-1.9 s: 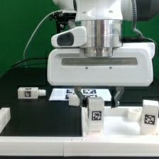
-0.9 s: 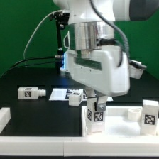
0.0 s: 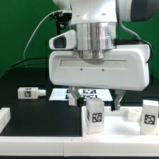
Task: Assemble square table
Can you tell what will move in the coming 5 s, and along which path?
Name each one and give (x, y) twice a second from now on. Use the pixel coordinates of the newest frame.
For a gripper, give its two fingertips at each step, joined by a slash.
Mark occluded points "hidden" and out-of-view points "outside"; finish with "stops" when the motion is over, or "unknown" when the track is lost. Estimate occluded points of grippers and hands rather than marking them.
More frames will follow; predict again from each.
gripper: (83, 106)/(111, 110) (81, 109)/(109, 108) (88, 107)/(101, 109) (87, 106)/(94, 109) (91, 105)/(91, 109) (96, 105)/(95, 110) (93, 104)/(113, 111) (82, 108)/(112, 112) (90, 109)/(103, 111) (94, 108)/(99, 112) (99, 109)/(96, 113)

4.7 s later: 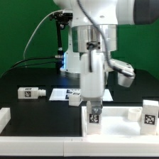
white tagged table leg: (94, 118) (95, 119) (95, 118) (95, 118) (94, 118) (94, 118) (94, 119) (94, 119) (94, 118) (93, 116) (93, 115)
white tagged table leg: (150, 119) (150, 119) (150, 119) (149, 119) (148, 119) (149, 118) (149, 119) (148, 119) (147, 118) (146, 116) (145, 116)
white square tabletop: (119, 125) (119, 125) (119, 125) (119, 125) (118, 125) (119, 125) (118, 125) (118, 125) (118, 125) (117, 123) (117, 122)
gripper: (97, 109)/(97, 113) (98, 108)/(96, 113) (92, 106)/(104, 114) (81, 108)/(108, 112) (87, 109)/(99, 112) (91, 108)/(95, 112) (95, 109)/(91, 113) (100, 104)/(92, 111) (105, 102)/(97, 110) (119, 90)/(117, 97) (118, 94)/(119, 102)

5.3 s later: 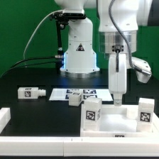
white tagged table leg: (93, 115) (93, 115) (93, 115) (91, 114) (83, 115) (93, 117) (112, 116) (126, 112) (138, 108) (135, 103) (123, 93)
white tagged table leg: (145, 116) (145, 116) (145, 116) (143, 116) (138, 113) (136, 109) (134, 103) (126, 98) (117, 93) (101, 89) (81, 83)
white square tabletop: (117, 122) (117, 122) (117, 122) (116, 122) (109, 120) (103, 120) (100, 118) (105, 118) (108, 118) (101, 116) (93, 110)
gripper: (119, 95)/(119, 104) (114, 96)/(115, 105) (113, 107)/(115, 117) (114, 109)/(115, 115) (106, 109)/(107, 110) (90, 108)/(91, 109) (78, 109)/(79, 110) (75, 112)/(78, 112) (71, 116)/(74, 116) (75, 120)/(76, 120) (81, 117)/(81, 116)

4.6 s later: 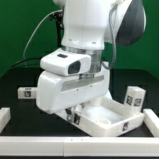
white tagged table leg: (134, 102) (121, 90) (112, 93) (120, 96) (129, 98) (137, 101) (135, 101) stops
white tagged table leg: (97, 88) (77, 81) (72, 80) (79, 84) (86, 88) (94, 92) (91, 98) (90, 101) stops
white square tabletop: (99, 116) (91, 108) (91, 108) (101, 112) (110, 115) (120, 119) (119, 123) (118, 125) stops
gripper: (73, 121)/(75, 120) (85, 116)/(85, 115) (87, 116)/(86, 115) (103, 126)/(103, 125) (111, 127)/(110, 126) (120, 129)/(119, 128) (118, 132)/(117, 128) (112, 115)/(115, 105) (105, 113)/(110, 103) (75, 97)/(92, 90) (46, 79)/(75, 78)

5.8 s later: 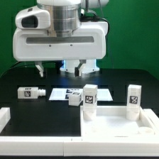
white tagged table leg: (76, 98) (76, 98) (76, 98) (76, 98) (76, 98) (76, 98) (76, 98) (76, 98) (76, 98) (74, 98) (59, 96)
gripper: (46, 77)/(73, 76) (46, 77)/(73, 75) (23, 71)/(49, 68) (31, 75)/(55, 74) (30, 76)/(55, 76) (50, 86)/(74, 87) (52, 86)/(75, 87) (65, 91)/(87, 92) (62, 94)/(83, 95) (65, 97)/(80, 98) (58, 95)/(67, 96)

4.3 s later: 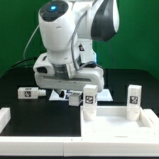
white tagged table leg: (76, 98) (66, 97) (54, 98) (51, 101) (51, 101) (51, 101) (51, 101) (51, 101) (49, 99) (45, 94) (42, 90)
gripper: (63, 97)/(82, 98) (67, 97)/(76, 98) (45, 100)/(54, 101) (44, 102)/(54, 103) (35, 95)/(55, 97) (34, 93)/(54, 95) (30, 96)/(51, 97) (38, 100)/(58, 103) (43, 101)/(52, 102) (36, 86)/(46, 87) (33, 86)/(44, 86)

